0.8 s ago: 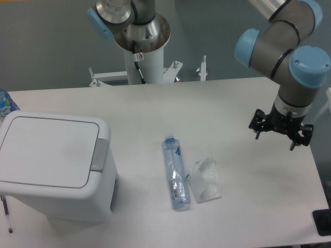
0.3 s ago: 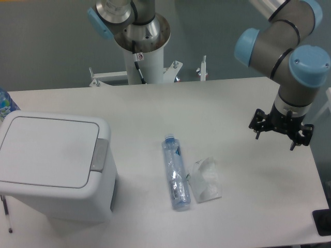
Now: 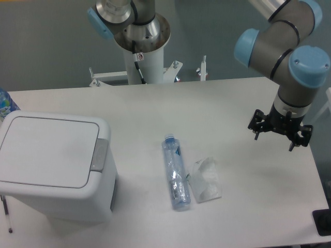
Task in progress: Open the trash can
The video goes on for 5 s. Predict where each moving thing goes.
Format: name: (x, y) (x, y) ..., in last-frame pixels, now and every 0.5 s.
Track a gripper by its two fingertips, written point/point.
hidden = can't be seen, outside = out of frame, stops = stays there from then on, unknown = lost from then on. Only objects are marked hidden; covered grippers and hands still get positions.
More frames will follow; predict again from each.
white trash can lid: (48, 152) (48, 152) (48, 152) (48, 152) (48, 152) (48, 152) (48, 152) (48, 152) (48, 152) (30, 142) (7, 130)
gripper: (291, 152)/(258, 142) (289, 154)/(254, 149) (271, 166)/(235, 163) (225, 179)/(188, 174) (187, 173)/(147, 164) (157, 168)/(117, 159) (146, 174)/(106, 164) (144, 175)/(105, 164) (144, 176)/(105, 166) (141, 177)/(103, 166) (141, 178)/(102, 168)

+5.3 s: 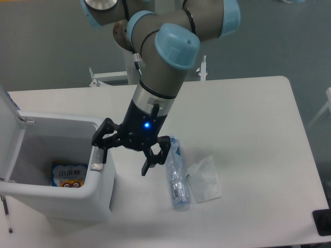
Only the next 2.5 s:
gripper: (141, 178)/(102, 168) (142, 178)/(103, 168) (172, 175)/(132, 166) (225, 191)/(184, 183) (273, 177)/(235, 173) (279, 160)/(245, 149)

